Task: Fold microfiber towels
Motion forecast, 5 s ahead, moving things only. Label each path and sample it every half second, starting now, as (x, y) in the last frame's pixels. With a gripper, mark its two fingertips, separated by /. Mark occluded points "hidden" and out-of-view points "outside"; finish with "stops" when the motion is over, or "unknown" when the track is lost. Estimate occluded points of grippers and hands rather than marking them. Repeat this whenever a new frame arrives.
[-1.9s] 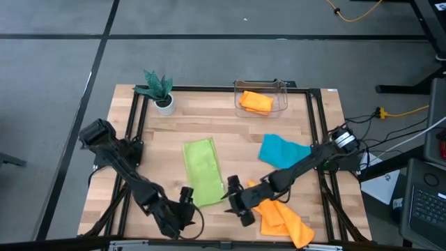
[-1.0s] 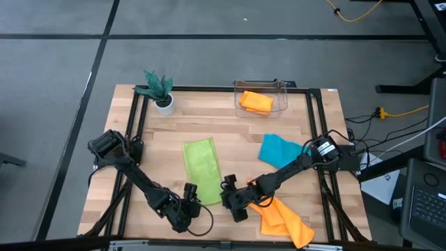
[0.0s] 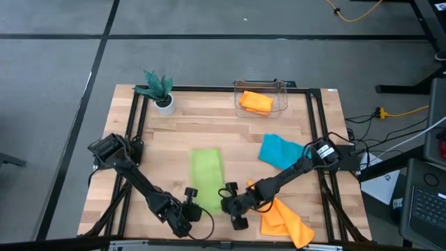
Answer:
green microfiber towel: (208, 181) (208, 203) (207, 196) (207, 192) stops
robot's left gripper: (199, 213)/(199, 213) (199, 232)/(199, 232) (196, 204)/(196, 204) (192, 186)/(192, 186) (195, 183)/(195, 184) (197, 178)/(196, 184) (194, 172)/(193, 178) (180, 172)/(180, 179) (176, 172)/(178, 179) stops
robot's right gripper: (224, 210)/(224, 210) (222, 221)/(222, 221) (218, 196)/(218, 196) (215, 180)/(215, 179) (215, 178)/(215, 177) (219, 180)/(220, 175) (222, 175)/(223, 168) (242, 171)/(243, 165) (256, 195)/(258, 189) (236, 217)/(234, 211) (244, 213)/(239, 207)

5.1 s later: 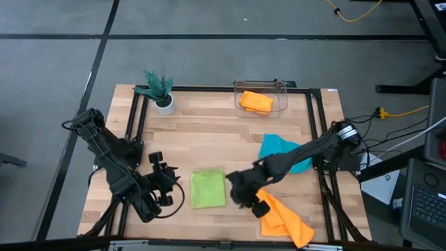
robot's left gripper: (178, 169)/(180, 176) (180, 168)/(182, 175) (180, 168)/(182, 176) (181, 169)/(183, 177) (182, 170)/(184, 177) (181, 173)/(183, 180) (196, 198)/(196, 206) (196, 199)/(196, 208) stops
robot's right gripper: (240, 209)/(236, 203) (204, 191)/(203, 184) (199, 178)/(201, 171) (195, 169)/(197, 163) (191, 184)/(192, 177) (194, 183)/(195, 176) (219, 205)/(219, 198) (218, 210)/(218, 203) (219, 208)/(219, 200) stops

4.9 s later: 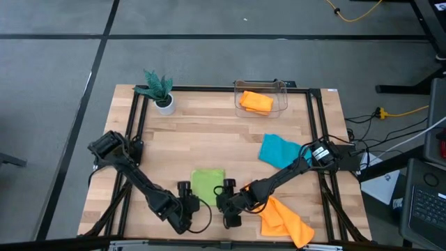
green microfiber towel: (207, 188) (208, 187) (208, 190) (210, 200) (208, 215) stops
robot's left gripper: (196, 198)/(195, 209) (195, 199)/(195, 210) (195, 203)/(195, 206) (195, 214)/(195, 214) (195, 237)/(195, 237) (196, 229)/(196, 229) (197, 219)/(197, 220) (194, 214)/(194, 219) (195, 214)/(195, 219) (181, 223)/(179, 229) (179, 215)/(178, 221)
robot's right gripper: (220, 211)/(220, 197) (222, 209)/(221, 196) (222, 203)/(223, 198) (224, 213)/(224, 213) (226, 234)/(226, 233) (224, 222)/(224, 222) (222, 213)/(222, 212) (220, 213)/(221, 207) (216, 208)/(217, 201) (210, 217)/(211, 208) (201, 227)/(199, 218)

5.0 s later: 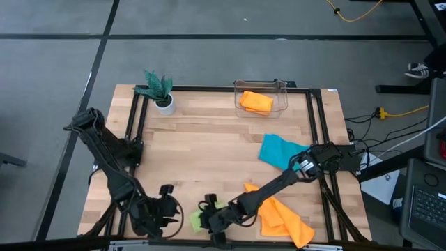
green microfiber towel: (207, 217) (207, 213) (207, 208) (207, 204) (209, 190) (211, 175) stops
robot's left gripper: (179, 215)/(178, 221) (181, 214)/(179, 220) (178, 217)/(176, 224) (178, 216)/(176, 223) (185, 207)/(184, 213) (191, 186)/(191, 192) (192, 176)/(193, 181) (193, 172)/(195, 176) (194, 175)/(196, 179) (194, 175)/(195, 180) (195, 172)/(197, 176)
robot's right gripper: (201, 227)/(199, 218) (200, 221)/(199, 212) (205, 226)/(201, 219) (207, 210)/(205, 202) (204, 173)/(209, 167) (209, 166)/(212, 159) (229, 165)/(232, 158) (228, 169)/(230, 161) (227, 174)/(228, 166) stops

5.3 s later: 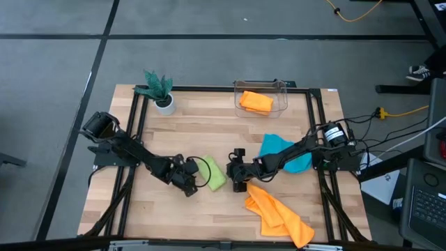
robot's left gripper: (194, 173)/(196, 178) (196, 165)/(198, 169) (198, 160)/(200, 164) (197, 167)/(199, 171) (197, 168)/(199, 173) (197, 169)/(199, 173) (196, 172)/(198, 176) (196, 169)/(198, 173) stops
robot's right gripper: (227, 173)/(227, 166) (223, 181)/(224, 174) (220, 192)/(220, 184) (222, 182)/(221, 174) (224, 173)/(219, 168) (222, 174)/(218, 169) (222, 176)/(215, 168) (220, 177)/(211, 174) (215, 177)/(206, 173) (214, 177)/(206, 173) (212, 177)/(210, 175)

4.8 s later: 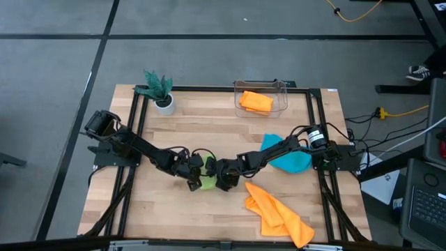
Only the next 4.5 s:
green microfiber towel: (208, 172) (208, 168) (232, 146) (254, 107) (258, 95) stops
blue microfiber towel: (285, 153) (285, 153) (285, 153) (285, 153) (285, 153) (285, 153) (285, 153) (285, 153) (285, 153) (267, 156)
robot's right gripper: (213, 177)/(208, 174) (212, 170)/(211, 169) (233, 146)/(233, 146) (254, 100)/(254, 99) (258, 91)/(258, 90) (255, 97)/(257, 91) (255, 100)/(259, 90) (267, 136)/(272, 126) (268, 156)/(273, 147) (251, 163)/(255, 156)

